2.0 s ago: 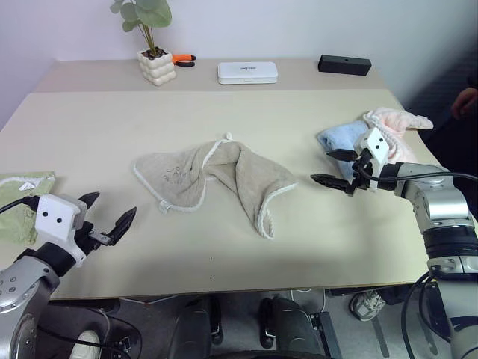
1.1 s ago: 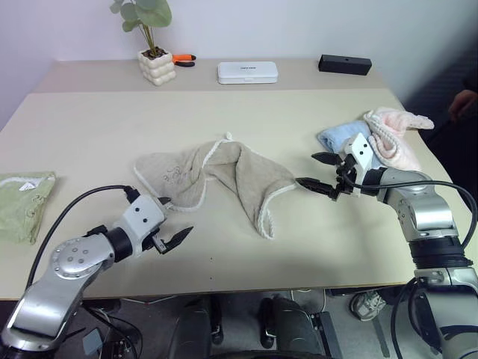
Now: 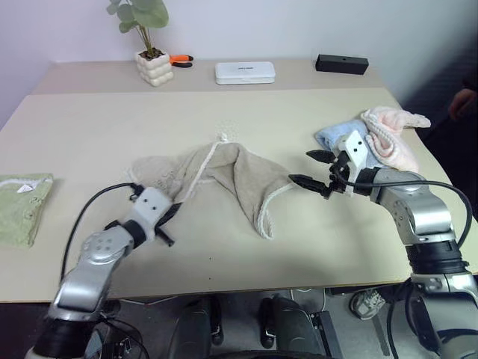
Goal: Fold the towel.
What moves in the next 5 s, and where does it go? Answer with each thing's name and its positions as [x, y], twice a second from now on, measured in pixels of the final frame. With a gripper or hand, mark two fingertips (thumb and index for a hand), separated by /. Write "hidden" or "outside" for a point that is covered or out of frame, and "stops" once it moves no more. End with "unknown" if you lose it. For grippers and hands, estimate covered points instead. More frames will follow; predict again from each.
beige towel: [215, 179] [209, 186] [212, 183] [218, 154] [182, 87] [196, 168] [194, 200] [190, 200] [187, 200] [187, 200] [192, 199]
left gripper: [178, 202]/[182, 203] [148, 212]/[152, 212] [148, 207]/[152, 207] [120, 153]/[125, 153] [67, 93]/[72, 95] [87, 184]/[92, 186] [86, 205]/[96, 207] [70, 198]/[95, 201] [81, 193]/[109, 198] [155, 195]/[178, 212] [198, 198]/[218, 223]
right gripper: [305, 153]/[288, 176] [289, 163]/[270, 177] [284, 159]/[277, 164] [292, 119]/[290, 122] [310, 58]/[307, 63] [309, 137]/[305, 144] [298, 155]/[293, 164] [294, 148]/[285, 163] [295, 150]/[287, 165] [281, 177]/[279, 185] [278, 182]/[281, 186]
human hand: [459, 114]/[453, 120] [461, 116]/[455, 122] [460, 114]/[455, 120] [465, 116]/[459, 122] outside [452, 98]/[444, 102] [453, 103]/[445, 107] [460, 113]/[454, 118] [465, 123]/[459, 129] outside outside

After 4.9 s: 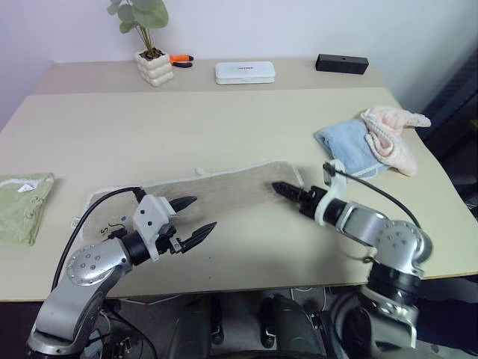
beige towel: [187, 200] [213, 195] [213, 196] [208, 198] [207, 198] [206, 199] [204, 200] [202, 201] [200, 203] [204, 200] [177, 197]
left gripper: [197, 197]/[217, 222] [200, 200]/[219, 225] [200, 200]/[219, 224] [197, 202]/[217, 225] [181, 209]/[203, 227] [164, 215]/[189, 229] [153, 221]/[173, 231] [146, 226]/[158, 233] [140, 230]/[143, 235] [135, 217]/[138, 221] [90, 183]/[93, 187]
right gripper: [272, 183]/[274, 188] [304, 177]/[306, 181] [277, 183]/[277, 187] [250, 190]/[247, 193] [247, 190]/[244, 193] [243, 191]/[241, 194] [239, 188]/[237, 201] [235, 184]/[233, 211] [231, 180]/[229, 221] [230, 183]/[227, 222] [232, 184]/[229, 223]

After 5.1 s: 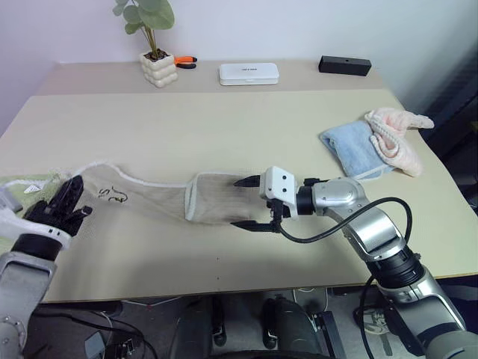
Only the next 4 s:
beige towel: [170, 196] [202, 196] [204, 199] [205, 201] [203, 201] [202, 202] [199, 203] [278, 117] [347, 142]
left gripper: [78, 175]/[81, 179] [223, 180]/[228, 182] [180, 160]/[191, 164] [163, 169]/[170, 172] [189, 207]/[194, 210] [165, 202]/[172, 205] [164, 205]/[171, 209] [180, 199]/[186, 203] [190, 199]/[196, 203]
right gripper: [233, 184]/[230, 223] [249, 177]/[242, 212] [260, 173]/[255, 198] [254, 177]/[251, 186] [230, 197]/[228, 200] [243, 183]/[231, 199] [214, 203]/[214, 206] [285, 114]/[287, 118] [355, 153]/[356, 158]
human hand: outside outside outside outside outside [426, 105]/[418, 107] [406, 101]/[393, 99] [413, 101]/[401, 100] [417, 96]/[413, 96]

